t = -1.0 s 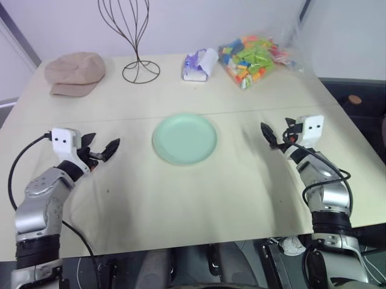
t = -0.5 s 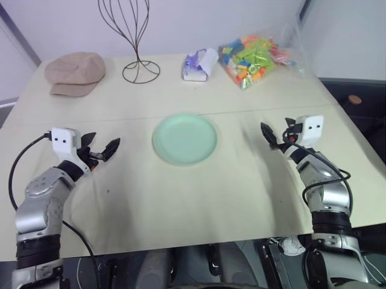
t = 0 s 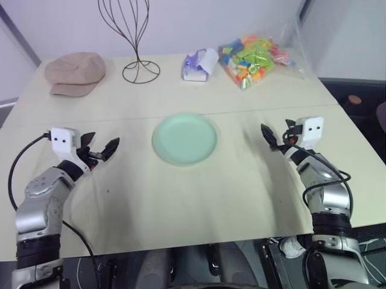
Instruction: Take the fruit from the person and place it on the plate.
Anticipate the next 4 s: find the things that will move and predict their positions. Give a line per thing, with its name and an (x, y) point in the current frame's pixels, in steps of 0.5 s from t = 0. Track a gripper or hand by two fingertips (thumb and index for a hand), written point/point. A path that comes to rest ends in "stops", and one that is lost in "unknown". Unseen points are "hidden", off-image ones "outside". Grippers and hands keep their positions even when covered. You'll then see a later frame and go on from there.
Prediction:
green and yellow mango: hidden hidden (282, 60) (175, 67) (165, 66) (164, 61) (160, 61) (159, 63) (166, 110)
left gripper: (95, 132)/(119, 138) (94, 132)/(119, 137) (94, 132)/(118, 137) (89, 130)/(114, 135) (85, 124)/(109, 131) (106, 106)/(127, 115) (148, 68)/(165, 82) (161, 66)/(175, 74) (169, 110)/(178, 123)
right gripper: (261, 123)/(285, 119) (261, 123)/(285, 119) (261, 124)/(285, 119) (260, 124)/(284, 119) (251, 117)/(270, 110) (239, 107)/(252, 95) (238, 107)/(254, 96) (240, 105)/(257, 95) (239, 107)/(257, 97)
person's hand: outside outside (292, 56)/(268, 54) (186, 66)/(162, 53) (176, 65)/(151, 52) (175, 59)/(151, 46) (170, 61)/(146, 47) (169, 62)/(144, 49) (235, 58)/(224, 50)

